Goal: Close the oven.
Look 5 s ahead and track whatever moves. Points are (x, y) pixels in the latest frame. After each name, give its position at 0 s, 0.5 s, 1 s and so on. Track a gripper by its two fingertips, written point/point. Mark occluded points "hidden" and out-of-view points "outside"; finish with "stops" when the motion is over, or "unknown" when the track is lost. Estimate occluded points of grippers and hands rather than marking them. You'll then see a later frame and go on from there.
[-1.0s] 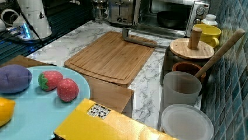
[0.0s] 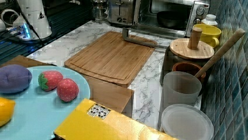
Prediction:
toaster oven door: (153, 38) (153, 38) (153, 38) (153, 38) (153, 38) (153, 38) (153, 38) (153, 38) (153, 36) (154, 33) (157, 26)
robot gripper: outside outside outside outside (137, 46)/(140, 48) (140, 43)/(144, 45) (143, 41)/(147, 43) (145, 40)/(149, 42) (147, 38)/(150, 40) (147, 35)/(151, 36) (153, 22)/(157, 23)

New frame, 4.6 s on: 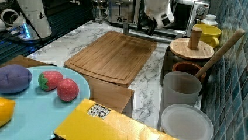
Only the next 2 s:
toaster oven door: (154, 32) (158, 24) (161, 18) (162, 16) (163, 15)
robot gripper: (147, 34)/(151, 36) (155, 19)/(158, 20) (160, 10)/(162, 11) outside outside

